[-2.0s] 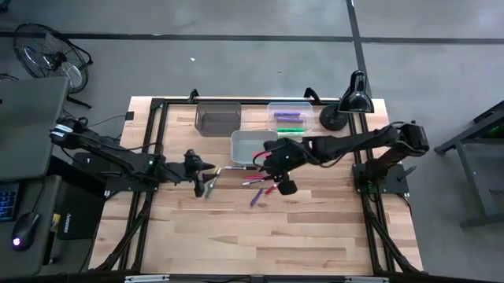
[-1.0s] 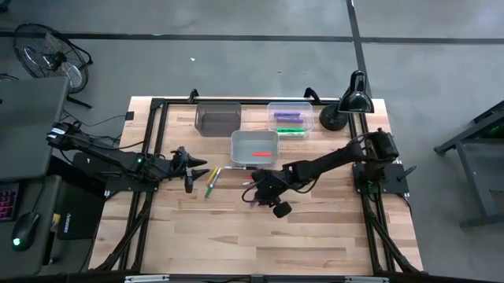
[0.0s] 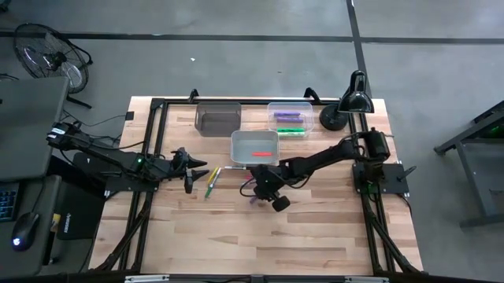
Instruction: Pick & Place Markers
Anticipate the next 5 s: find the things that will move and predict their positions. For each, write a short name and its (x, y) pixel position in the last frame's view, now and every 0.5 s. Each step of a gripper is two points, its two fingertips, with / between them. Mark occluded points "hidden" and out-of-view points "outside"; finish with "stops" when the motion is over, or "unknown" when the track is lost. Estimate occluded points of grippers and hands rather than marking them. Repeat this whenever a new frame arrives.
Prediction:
purple marker: (257, 197) (257, 197) (257, 197) (257, 197) (263, 194) (269, 191) (262, 185) (256, 179) (251, 165) (253, 149) (257, 145)
robot's right gripper: (260, 199)/(257, 194) (261, 201)/(258, 196) (261, 200)/(260, 198) (261, 200)/(260, 198) (263, 196)/(262, 194) (270, 193)/(269, 191) (271, 186)/(270, 184) (258, 183)/(257, 181) (251, 166)/(250, 164) (253, 148)/(253, 145) (257, 147)/(257, 144)

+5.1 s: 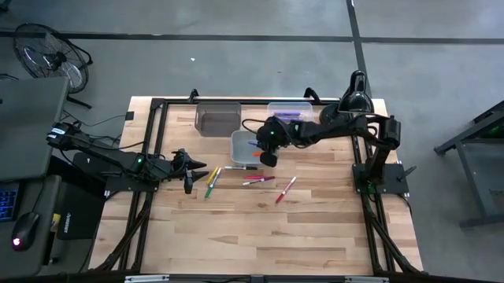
robot's right gripper: (257, 147)/(258, 145) (257, 150)/(258, 146) (261, 151)/(261, 146) (278, 164)/(277, 158) (288, 181)/(286, 176) (289, 182)/(286, 176) (291, 189)/(286, 181) (287, 193)/(283, 185) (288, 190)/(283, 183) (290, 193)/(284, 187) (289, 194)/(285, 189)

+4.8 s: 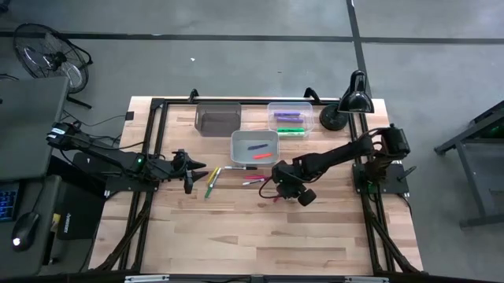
red and white marker: (284, 189) (285, 189) (280, 190) (272, 191) (255, 191) (241, 179) (236, 169) stops
robot's left gripper: (206, 166)/(208, 173) (206, 166)/(208, 173) (206, 166)/(208, 173) (206, 166)/(208, 173) (207, 166)/(209, 172) (213, 165)/(214, 173) (223, 166)/(224, 175) (237, 164)/(239, 173) stops
robot's right gripper: (289, 194)/(283, 188) (289, 194)/(286, 190) (287, 193)/(286, 191) (275, 194)/(275, 193) (257, 194)/(257, 193) (237, 182)/(237, 180) (234, 171)/(234, 169) stops

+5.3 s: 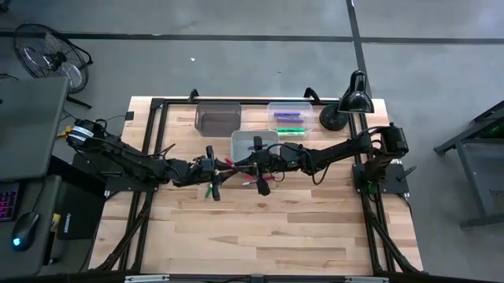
red and white marker: (235, 167) (235, 167) (235, 168) (235, 168) (234, 160) (231, 137) hidden hidden hidden (224, 119) (224, 120)
robot's left gripper: (239, 167)/(240, 170) (239, 168)/(240, 171) (239, 169)/(240, 171) (239, 169)/(240, 171) (238, 163)/(239, 165) (237, 138)/(238, 140) (222, 115)/(223, 117) (214, 112)/(214, 113) (208, 114)/(209, 116) (216, 114)/(215, 116) (215, 114)/(215, 118)
robot's right gripper: (234, 169)/(234, 167) (234, 169)/(234, 167) (235, 169)/(234, 162) (248, 167)/(247, 157) (283, 166)/(282, 158) (282, 183)/(281, 176) (285, 183)/(285, 176) (293, 194)/(293, 187) (292, 197)/(292, 190) stops

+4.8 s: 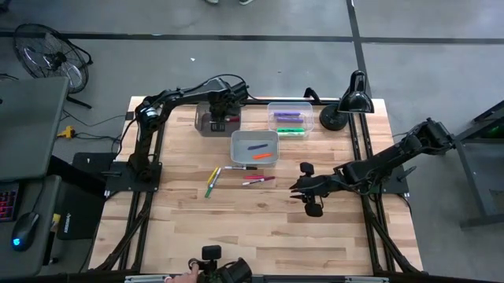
robot's left gripper: (216, 113)/(215, 118) (217, 113)/(217, 117) (239, 114)/(239, 118) (239, 134)/(239, 138) (236, 132)/(237, 138) (224, 149)/(225, 155) (224, 152)/(225, 157) stops
robot's right gripper: (291, 197)/(290, 191) (290, 197)/(290, 191) (289, 182)/(289, 175) (295, 162)/(296, 155) (273, 177)/(271, 170) (271, 189)/(268, 183) (271, 184)/(269, 178) (271, 181)/(269, 175) (270, 183)/(269, 177) stops

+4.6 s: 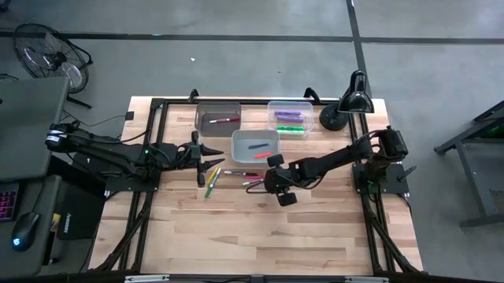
purple marker: (258, 146) (258, 146) (261, 147) (267, 149) (273, 151) hidden hidden hidden hidden hidden hidden
magenta and white marker: (258, 182) (259, 180) (259, 180) (259, 185) (258, 189) (253, 183) (246, 174) (240, 167) (237, 167) stops
orange marker: (264, 155) (264, 155) (266, 155) (271, 155) (275, 155) hidden hidden hidden hidden hidden hidden
black and white marker: (240, 173) (241, 171) (241, 168) (240, 163) (239, 157) stops
robot's left gripper: (224, 152)/(225, 158) (223, 153)/(224, 159) (223, 154)/(224, 159) (224, 154)/(224, 160) (223, 154)/(224, 160) (223, 154)/(224, 160) (224, 156)/(225, 161) (228, 159)/(228, 164) (228, 161)/(228, 167) (232, 164)/(232, 170) (232, 164)/(233, 169)
robot's right gripper: (271, 185)/(270, 179) (272, 185)/(270, 179) (273, 188)/(272, 182) (274, 188)/(273, 186) (276, 187)/(276, 185) (270, 179)/(269, 177) (268, 171)/(267, 169) (259, 164)/(259, 162) (256, 161)/(256, 159) stops

